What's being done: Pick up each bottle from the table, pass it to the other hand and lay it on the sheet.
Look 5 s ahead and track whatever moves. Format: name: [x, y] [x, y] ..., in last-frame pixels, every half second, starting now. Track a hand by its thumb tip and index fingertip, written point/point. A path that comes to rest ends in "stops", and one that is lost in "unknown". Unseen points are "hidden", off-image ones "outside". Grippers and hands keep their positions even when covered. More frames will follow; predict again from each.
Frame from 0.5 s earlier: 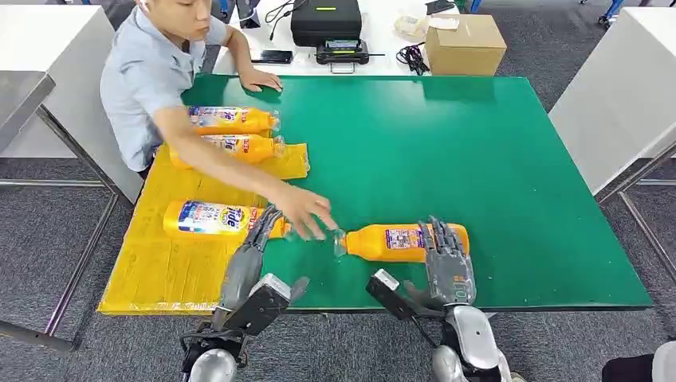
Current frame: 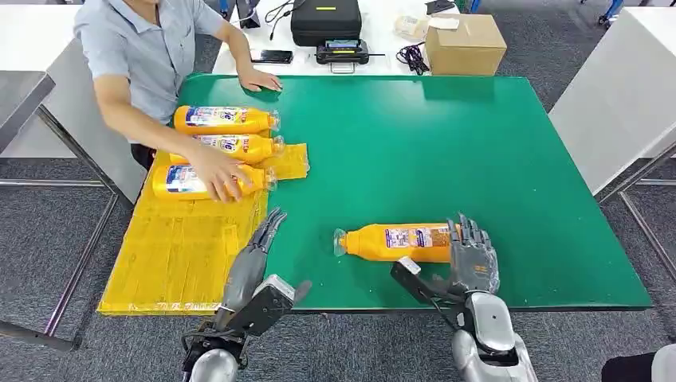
orange detergent bottle: [405, 243] [405, 243] [405, 243] [405, 243] [398, 239] [392, 235] [387, 227] [383, 212] [373, 201] [346, 206] [317, 224]
left robot hand: [309, 283]/[285, 212] [311, 283]/[289, 213] [313, 284]/[293, 214] [315, 284]/[297, 215] [317, 281]/[296, 212] [319, 278]/[294, 209] [318, 275]/[290, 213] [314, 271]/[283, 228] [311, 264]/[277, 234] [311, 253]/[277, 222] [316, 247]/[281, 199]
right robot hand: [428, 278]/[450, 219] [426, 275]/[448, 218] [424, 272]/[446, 217] [422, 269]/[445, 215] [422, 267]/[440, 218] [421, 265]/[435, 220] [417, 260]/[430, 217] [407, 251]/[426, 205] [395, 242]/[417, 196] [374, 245]/[390, 197] [348, 261]/[354, 209]
human hand on the left: [247, 167]/[252, 188] [255, 134]/[261, 152] [262, 101]/[269, 117] [269, 68]/[278, 81] [270, 61]/[279, 72] [271, 55]/[281, 63] [271, 52]/[282, 60] [269, 54]/[281, 64] stops
human hand on the right: [260, 90]/[281, 90] [263, 80]/[282, 76] [267, 71]/[284, 63] [270, 61]/[285, 50] [268, 55]/[281, 48] [266, 49]/[277, 46] stops

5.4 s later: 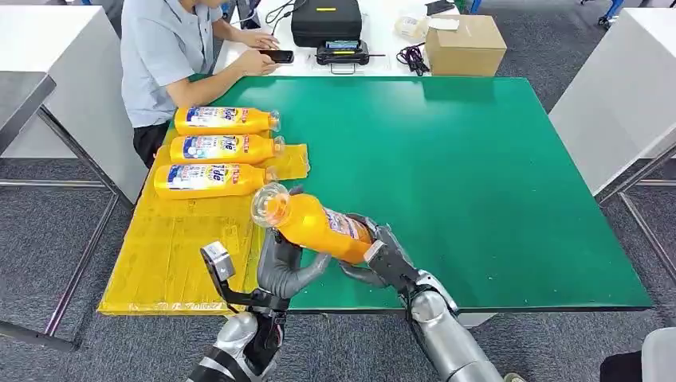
orange detergent bottle: [317, 226] [314, 227] [311, 229] [286, 231] [256, 234] [226, 237] [229, 238] [232, 238] [233, 232] stops
left robot hand: [327, 253]/[299, 187] [332, 245]/[311, 192] [326, 241]/[305, 190] [304, 246]/[291, 197] [278, 253]/[275, 205] [251, 260]/[259, 213] [255, 258]/[263, 211] [258, 255]/[267, 209] [262, 251]/[271, 207] stops
right robot hand: [342, 265]/[348, 214] [336, 269]/[342, 218] [334, 277]/[339, 212] [338, 277]/[347, 211] [344, 275]/[358, 212] [350, 272]/[369, 212] [350, 272]/[368, 212] [350, 273]/[368, 213] stops
human hand on the left: [266, 55]/[280, 66] [267, 45]/[280, 50] [268, 51]/[279, 58] [267, 52]/[278, 60] [266, 52]/[278, 61] [265, 53]/[277, 62] [265, 59]/[277, 70] [265, 63]/[277, 75] stops
second person's hand: outside outside outside outside outside [672, 224]/[658, 234] [659, 230]/[636, 240] [648, 229]/[620, 238] [645, 224]/[617, 232] [645, 225]/[618, 233] outside

